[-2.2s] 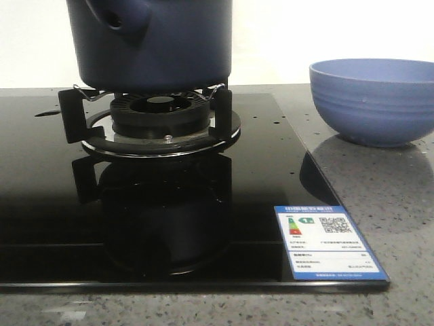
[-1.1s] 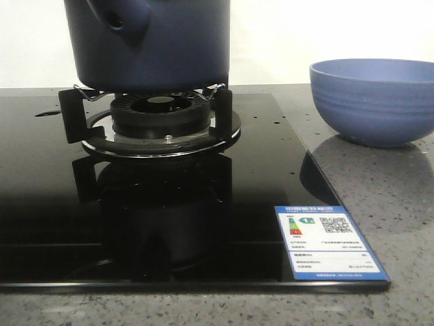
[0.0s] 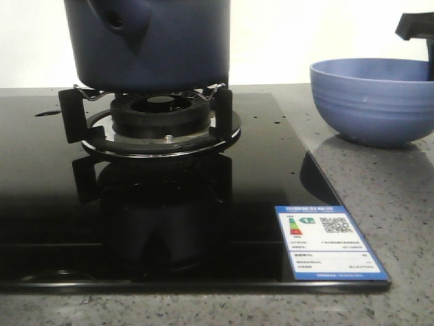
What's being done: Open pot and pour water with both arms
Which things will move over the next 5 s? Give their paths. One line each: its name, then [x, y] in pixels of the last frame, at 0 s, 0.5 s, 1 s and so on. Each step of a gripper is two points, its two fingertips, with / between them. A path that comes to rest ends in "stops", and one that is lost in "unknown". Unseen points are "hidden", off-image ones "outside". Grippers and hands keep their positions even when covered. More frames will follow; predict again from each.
light blue bowl: [376, 101] [356, 63] [322, 8] hidden hidden hidden hidden hidden hidden hidden [353, 10]

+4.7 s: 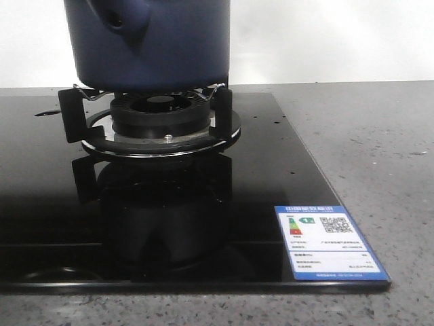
light blue bowl: hidden [358, 25] [375, 84] [374, 95] [373, 99] stops
right black gripper: outside outside [428, 73]/[433, 76] [416, 78]/[433, 81] outside outside outside outside outside outside outside

